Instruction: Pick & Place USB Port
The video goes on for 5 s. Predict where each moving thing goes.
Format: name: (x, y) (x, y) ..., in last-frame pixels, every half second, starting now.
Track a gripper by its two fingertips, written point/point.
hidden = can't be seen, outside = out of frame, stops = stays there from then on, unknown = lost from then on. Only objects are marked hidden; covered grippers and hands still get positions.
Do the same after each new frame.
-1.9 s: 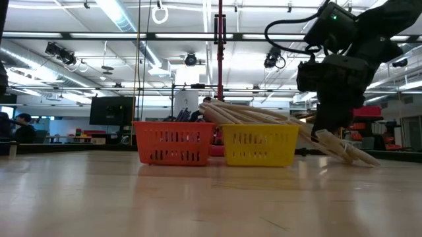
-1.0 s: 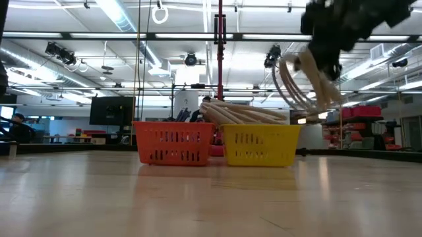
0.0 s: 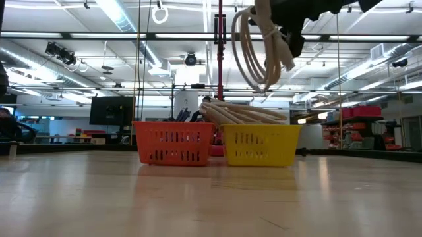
coiled white cable: (261, 45) (257, 59) (253, 73) (249, 88) (229, 100) stops
robot's left gripper: outside outside outside outside outside outside (189, 22)/(193, 15) (164, 16)/(168, 11) outside outside (84, 23)/(87, 17)
robot's right gripper: (253, 14)/(253, 17) (244, 52)/(244, 54) (241, 56)/(242, 62) (241, 52)/(242, 65) (239, 62)/(241, 73) (241, 67)/(244, 78) (252, 70)/(254, 80) (291, 26)/(291, 37) (315, 11)/(314, 22) outside/(329, 9) outside/(342, 8)

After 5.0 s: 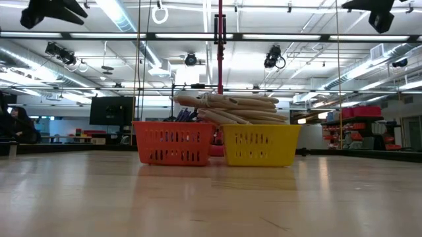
robot's left gripper: (84, 23)/(87, 17) (79, 32)/(81, 26) (83, 44)/(85, 38) (88, 45)/(88, 41) (87, 61)/(88, 58) (87, 71)/(87, 68) (84, 75)/(86, 73) (85, 86)/(86, 84) (82, 90)/(83, 88) (82, 102)/(83, 100) (84, 112)/(86, 110)
robot's right gripper: outside/(342, 8) (352, 7)/(351, 16) (347, 16)/(348, 25) (341, 17)/(340, 27) (330, 37)/(329, 46) (324, 53)/(323, 58) (321, 76)/(321, 76) stops

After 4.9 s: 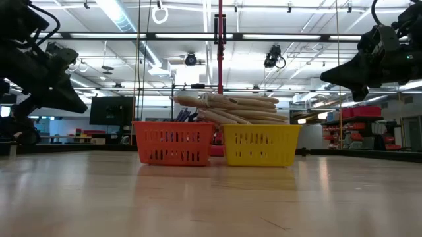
robot's left gripper: (83, 111)/(85, 108) (85, 110)/(87, 107) (103, 60)/(101, 58) (98, 46)/(95, 43) stops
robot's right gripper: (321, 78)/(321, 79) (321, 77)/(321, 79) (321, 77)/(321, 79) (321, 78)/(321, 79) (322, 79)/(321, 81) (330, 88)/(329, 89) stops

